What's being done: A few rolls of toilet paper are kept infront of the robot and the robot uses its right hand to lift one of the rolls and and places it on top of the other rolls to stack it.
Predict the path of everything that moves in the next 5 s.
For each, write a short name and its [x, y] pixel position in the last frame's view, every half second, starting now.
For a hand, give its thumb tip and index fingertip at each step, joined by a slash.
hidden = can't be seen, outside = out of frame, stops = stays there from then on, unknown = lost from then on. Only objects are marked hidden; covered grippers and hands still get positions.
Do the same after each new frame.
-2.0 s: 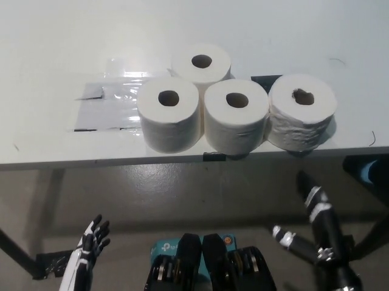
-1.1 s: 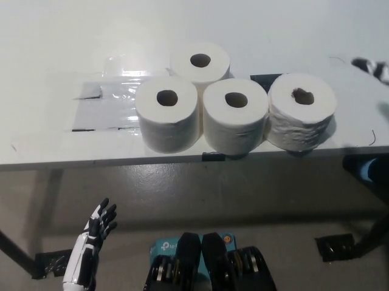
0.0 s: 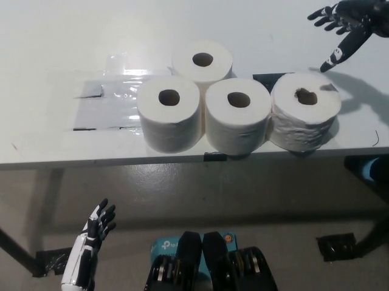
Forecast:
wrinkled white toilet paper roll: [302, 113] [302, 113] [302, 113] [302, 113] [302, 113] [302, 113] [302, 113] [303, 113] [303, 113] [318, 105] [338, 102]
left robot hand: [94, 219]/[106, 199] [95, 222]/[108, 201] [95, 223]/[107, 202] [95, 224]/[107, 202] [94, 227]/[107, 205] [94, 227]/[107, 206] [94, 227]/[107, 206] [94, 227]/[107, 206] [93, 227]/[106, 205] stops
right robot hand: [322, 70]/[308, 18] [320, 84]/[303, 36] [307, 91]/[291, 48] [305, 92]/[290, 48] [308, 93]/[292, 53] [309, 93]/[291, 58] [304, 99]/[285, 62] [302, 104]/[279, 76] [303, 102]/[283, 81] [330, 96]/[314, 71] [356, 104]/[353, 72]

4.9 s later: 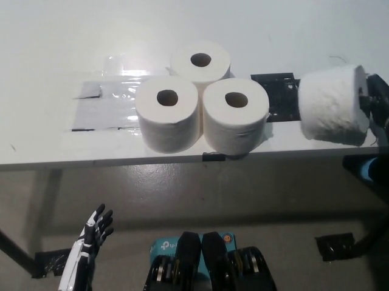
wrinkled white toilet paper roll: [334, 105] [354, 86] [343, 15] [298, 15] [254, 31] [245, 37] [244, 51] [237, 56] [228, 65] [220, 70] [212, 73]
right robot hand: [354, 102]/[346, 70] [365, 107]/[375, 73] [354, 38]/[362, 6] [318, 23]/[312, 2] [278, 26]/[262, 0] [267, 29]/[248, 0] [261, 39]/[243, 9] [253, 44]/[236, 13] [241, 49]/[215, 21] [229, 53]/[199, 27] [215, 57]/[193, 22]

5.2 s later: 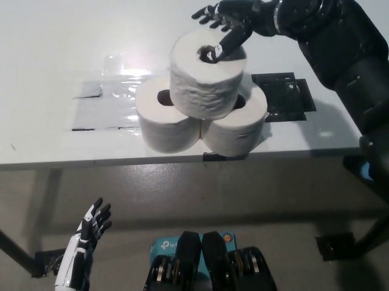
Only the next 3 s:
left robot hand: [87, 220]/[101, 198] [87, 220]/[102, 198] [88, 216]/[103, 195] [90, 208]/[104, 186] [91, 198]/[105, 177] [85, 204]/[98, 184] [80, 218]/[94, 198]
right robot hand: [207, 58]/[192, 17] [203, 44]/[191, 0] [194, 2]/[191, 0] outside outside [314, 162]/[374, 90] [281, 209]/[330, 146]

